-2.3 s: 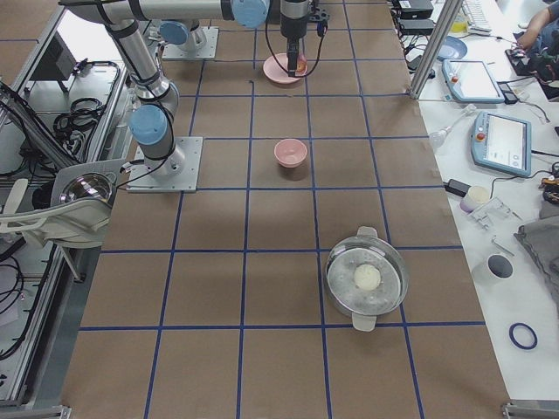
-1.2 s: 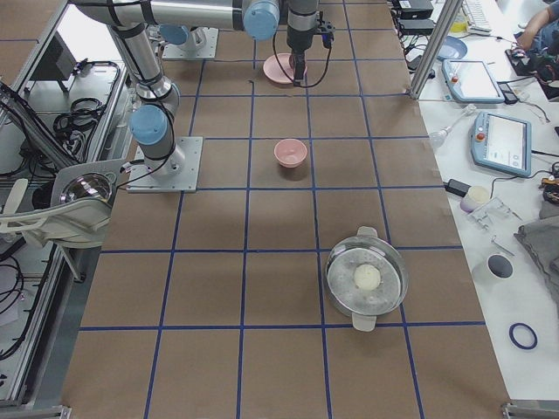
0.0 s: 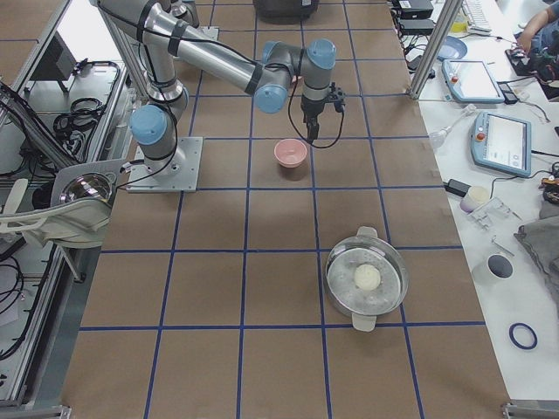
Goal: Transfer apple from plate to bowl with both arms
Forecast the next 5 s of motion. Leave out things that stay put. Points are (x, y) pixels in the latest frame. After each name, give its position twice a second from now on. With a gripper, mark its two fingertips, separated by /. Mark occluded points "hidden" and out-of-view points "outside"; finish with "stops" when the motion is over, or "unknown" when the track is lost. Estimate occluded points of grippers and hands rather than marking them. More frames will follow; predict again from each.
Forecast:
red apple: hidden hidden (298, 62) (298, 62) (298, 62) (298, 62) hidden hidden (303, 41) hidden hidden
small pink bowl: (291, 153) (291, 153) (291, 153) (292, 152) (293, 150) (294, 142) (295, 118) (295, 105) (293, 111) stops
robot's left gripper: outside outside (307, 1)/(309, 12) (299, 26)/(303, 37) (297, 44)/(301, 55) (296, 52)/(300, 63) (296, 58)/(300, 67) (299, 51)/(302, 60) (303, 41)/(306, 49) (305, 42)/(309, 50) (307, 50)/(311, 57)
robot's right gripper: (307, 123)/(310, 141) (303, 133)/(307, 152) (297, 145)/(301, 164) (294, 151)/(298, 170) (294, 162)/(295, 167) (297, 158)/(298, 159) (298, 129)/(298, 130) (295, 115)/(295, 116) (294, 117)/(295, 118) (296, 110)/(297, 123) (302, 102)/(302, 120)

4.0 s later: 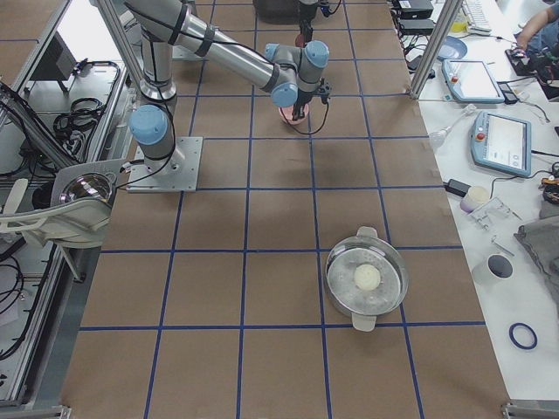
red apple: (303, 41) hidden hidden hidden (301, 93) (299, 98) (297, 104) (296, 106) stops
robot's left gripper: (303, 41)/(306, 49) (305, 42)/(309, 50) (307, 50)/(311, 57) (305, 70)/(309, 75) (300, 88)/(305, 94) (297, 95)/(301, 102) (295, 98)/(299, 105) (295, 94)/(299, 102) (298, 79)/(302, 87) (298, 39)/(298, 49) outside/(294, 0)
robot's right gripper: (294, 117)/(295, 118) (296, 110)/(297, 123) (302, 102)/(302, 120) (306, 85)/(307, 103) (309, 63)/(310, 81) (310, 61)/(311, 78) (310, 61)/(310, 78) (309, 59)/(310, 76) (308, 56)/(309, 73) (307, 48)/(309, 65) (308, 46)/(312, 63)

